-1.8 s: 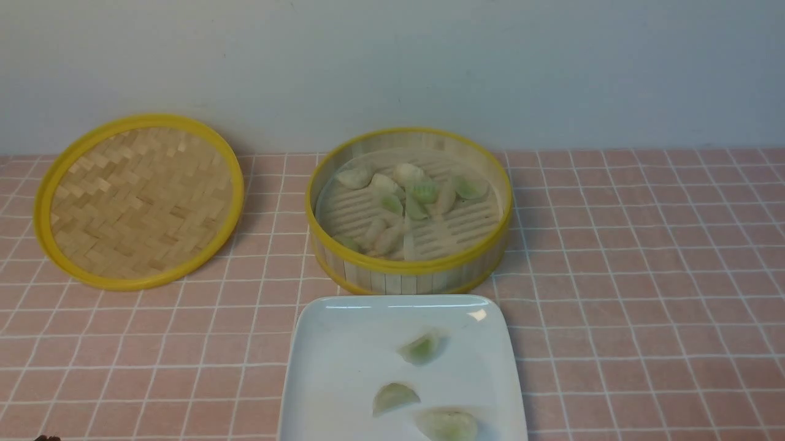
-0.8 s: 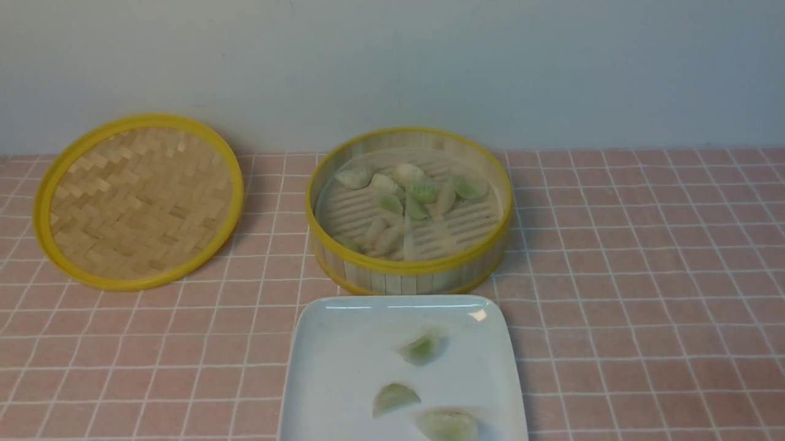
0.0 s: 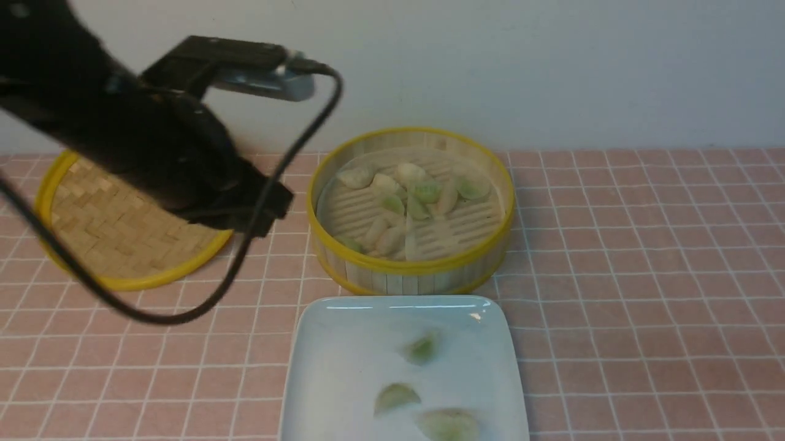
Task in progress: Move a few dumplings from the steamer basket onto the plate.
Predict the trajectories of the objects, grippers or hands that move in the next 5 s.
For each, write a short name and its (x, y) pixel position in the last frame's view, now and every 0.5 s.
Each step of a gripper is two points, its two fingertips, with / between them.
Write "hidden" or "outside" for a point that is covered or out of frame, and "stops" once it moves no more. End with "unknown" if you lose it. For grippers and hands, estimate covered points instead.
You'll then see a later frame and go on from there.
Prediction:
pink dumpling: (374, 232) (373, 232) (372, 232) (371, 232) (367, 232) (361, 229) (355, 231) (351, 210) (351, 180) (348, 322) (347, 408)
robot's left gripper: (265, 225)/(265, 225) (363, 211)/(367, 212) (365, 212)/(387, 224) (370, 225)/(378, 229) (366, 197)/(368, 198) (360, 113)/(361, 113) (339, 217)/(363, 233) (350, 221)/(360, 227) (352, 169)/(366, 173) (319, 404)/(331, 411) (330, 402)/(357, 417)
robot's right gripper: outside outside outside outside outside outside outside outside outside outside (690, 240)/(690, 240)

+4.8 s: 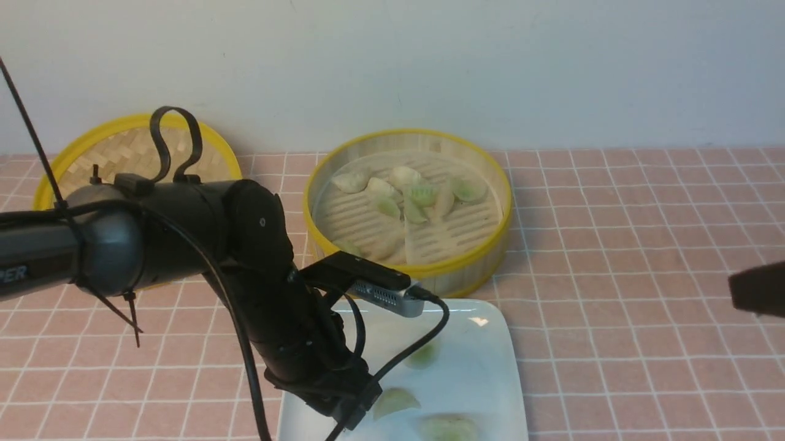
green dumpling: (469, 190) (469, 190) (469, 190) (470, 195) (470, 195) (518, 130) (472, 374) (465, 370) stops
pink dumpling: (445, 200) (445, 200) (445, 200) (444, 197) (444, 194) (444, 194) (444, 194) (444, 194) (444, 192) (442, 187) (458, 137)
robot's left gripper: (332, 405)/(355, 419) (338, 351)/(339, 352) (252, 345)/(252, 345) (198, 373)/(198, 373) (186, 367)/(186, 367) (193, 334)/(193, 334) (199, 325)/(199, 325) (194, 339)/(194, 339) (187, 356)/(187, 356) (181, 354)/(181, 354) (181, 354)/(181, 354)
robot's right gripper: (743, 295)/(743, 295) (586, 165)/(586, 165) (462, 166)/(483, 152) (458, 201)/(481, 177) (462, 194)/(476, 182) (495, 139)/(516, 130) (460, 379)/(481, 364) (435, 288)/(473, 257) (442, 189)/(477, 171) (438, 203)/(455, 196) (441, 112)/(462, 108)

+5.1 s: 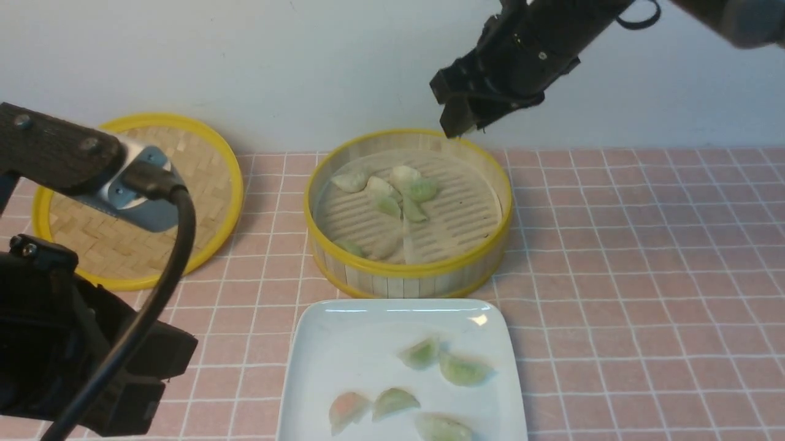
pink dumpling: (464, 121) (439, 391) (421, 416) stops
robot's left gripper: (181, 354)/(181, 354) (184, 346)/(184, 346) (185, 345)/(185, 345) (207, 294)/(207, 294) (223, 253)/(223, 253) (58, 223)/(58, 223) outside outside (19, 421)/(19, 421) outside outside
robot's right gripper: (449, 133)/(471, 128) (439, 392)/(461, 379) (440, 379)/(477, 355) outside outside outside stops

